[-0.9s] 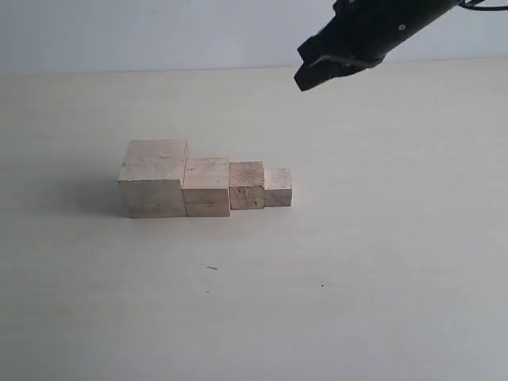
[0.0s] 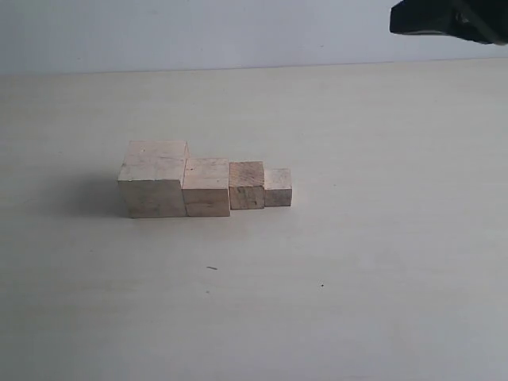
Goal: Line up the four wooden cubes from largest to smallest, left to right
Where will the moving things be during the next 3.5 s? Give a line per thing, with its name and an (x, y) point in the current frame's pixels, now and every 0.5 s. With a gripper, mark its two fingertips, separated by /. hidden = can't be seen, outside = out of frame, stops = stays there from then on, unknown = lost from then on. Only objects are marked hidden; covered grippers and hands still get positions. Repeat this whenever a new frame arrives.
robot's right gripper: (393, 16)/(393, 16) outside outside outside outside outside outside outside

